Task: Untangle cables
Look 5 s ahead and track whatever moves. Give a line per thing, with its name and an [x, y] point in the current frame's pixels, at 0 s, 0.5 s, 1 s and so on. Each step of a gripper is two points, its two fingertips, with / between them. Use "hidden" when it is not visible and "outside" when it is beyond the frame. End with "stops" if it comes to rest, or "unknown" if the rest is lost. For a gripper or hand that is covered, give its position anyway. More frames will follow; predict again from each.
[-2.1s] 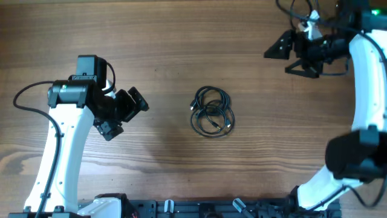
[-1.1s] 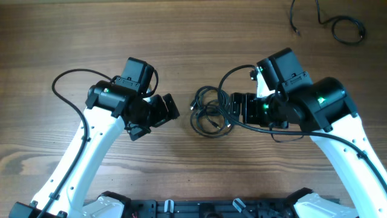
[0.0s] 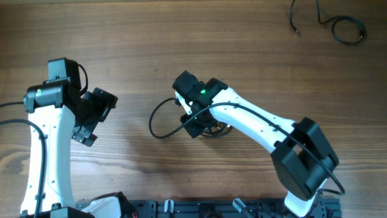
coiled black cable: hidden hidden hidden [198, 100] [196, 114] [190, 105] [193, 105] [200, 99] [192, 101] [189, 93] [191, 91]
loose black USB cable: [212, 119] [212, 119] [204, 108] [203, 94] [184, 97] [198, 85] [206, 80] [211, 69] [187, 58] [185, 42] [189, 45]
robot's left gripper: [97, 136]/[113, 107] [97, 136]/[113, 107] [97, 136]/[113, 107] [97, 139]/[114, 110] [107, 137]/[127, 110] [129, 127]/[154, 107] [130, 126]/[155, 107] [130, 126]/[155, 107] [138, 127]/[162, 112] [169, 124]/[194, 111] [158, 122]/[180, 104]
robot's right gripper: [189, 132]/[199, 126] [194, 131]/[198, 128] [189, 109]/[189, 109] [205, 88]/[206, 88] [180, 84]/[180, 83] [198, 62]/[198, 62] [205, 58]/[205, 58] [208, 48]/[208, 48] [198, 33]/[199, 33] [201, 11]/[202, 11] [212, 23]/[212, 23]

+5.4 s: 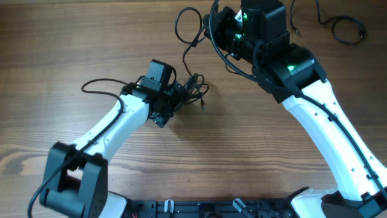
coiled black cable: [192, 89] [195, 89] [196, 87] [195, 74] [211, 64] [186, 71] [185, 73] [185, 73] [190, 75] [201, 80] [201, 80]
loose black USB cable: [192, 48] [193, 48] [192, 43] [193, 27] [212, 25] [197, 27] [210, 30] [216, 44] [223, 55] [232, 64] [242, 111]
robot's left gripper: [169, 116]/[187, 97] [175, 114]/[190, 98] [186, 109]/[192, 102] [183, 113]/[191, 105] [177, 117]/[191, 102] [174, 120]/[190, 104] [174, 107]/[185, 93] [171, 88]/[181, 71] [190, 81]/[190, 81] [182, 102]/[198, 83] [173, 101]/[192, 91]
robot's right gripper: [206, 20]/[206, 20] [206, 21]/[206, 21] outside outside outside outside [216, 10]/[216, 10] [219, 26]/[220, 26] [226, 25]/[227, 25] [231, 34]/[231, 34] [249, 84]/[249, 84]

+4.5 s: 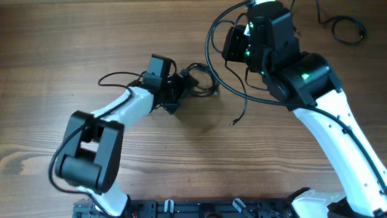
loose black USB cable: [232, 64] [242, 111] [223, 134] [213, 130] [211, 130] [200, 130] [180, 130] [174, 131] stops
robot's left gripper: [182, 102]/[198, 83] [173, 101]/[192, 91] [181, 112]/[196, 94] [186, 117]/[194, 109] [173, 106]/[173, 106] [147, 108]/[147, 108] [135, 109]/[135, 109] [120, 115]/[120, 115] stops
robot's right gripper: [231, 34]/[231, 34] [249, 84]/[249, 84] [221, 114]/[221, 114] [205, 116]/[205, 116] [237, 109]/[238, 109] [251, 99]/[264, 102] [209, 112]/[238, 110] [220, 117]/[253, 124] [214, 152]/[232, 156] [214, 155]/[226, 157] [216, 153]/[227, 153]

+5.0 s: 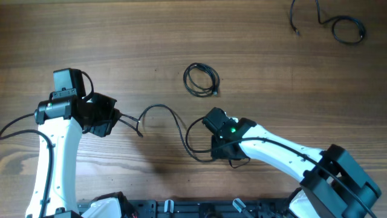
loose black USB cable: [174, 131] [180, 128] [195, 120] [214, 117] [232, 117] [247, 118] [247, 118] [249, 117] [250, 116] [251, 115] [253, 114]
robot's left gripper: [120, 115]/[120, 115] [120, 117]/[120, 116] [118, 123]/[118, 123] [105, 132]/[108, 126] [108, 138]/[116, 122] [108, 139]/[117, 121] [108, 138]/[117, 120] [107, 135]/[117, 117] stops
robot's right gripper: [216, 153]/[227, 153] [231, 149]/[232, 149] [290, 106]/[291, 106] [312, 106]/[312, 106] [295, 103]/[318, 114] [241, 102]/[270, 110] [218, 97]/[239, 114] [230, 92]/[240, 100] [234, 94]/[244, 103] [236, 87]/[244, 100] [246, 91]/[246, 91]

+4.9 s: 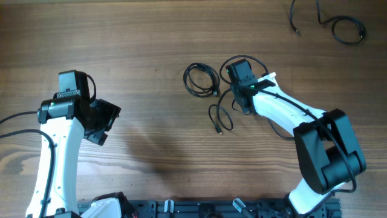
loose black USB cable: [252, 114] [254, 113] [254, 113] [254, 113] [261, 96] [273, 67] [285, 39] [311, 64] [342, 102] [339, 110] [342, 106]
robot's right gripper: [244, 92]/[244, 93] [243, 63]/[258, 71] [243, 98]/[260, 86] [255, 89]/[255, 89] [242, 102]/[254, 94] [257, 82]/[257, 81] [301, 33]/[301, 33] [377, 73]/[377, 73] [379, 76]/[375, 94] [330, 80]/[345, 104] [316, 92]/[327, 109]

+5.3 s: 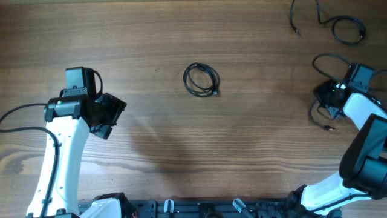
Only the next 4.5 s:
loose black USB cable: [343, 104] [341, 63] [336, 62] [336, 61] [336, 51] stops
robot's left gripper: [111, 127]/[122, 108] [112, 126]/[122, 107] [112, 126]/[123, 107] [112, 125]/[122, 106] [111, 124]/[122, 105] [111, 123]/[122, 104] [110, 127]/[125, 100] stops
robot's right gripper: [319, 93]/[320, 94] [319, 27]/[326, 51] [352, 61]/[361, 88] [357, 90]/[363, 105] [355, 77]/[355, 77] [354, 57]/[362, 81] [356, 71]/[367, 101] [296, 95]/[315, 118] [291, 104]/[315, 120] [265, 119]/[293, 121]

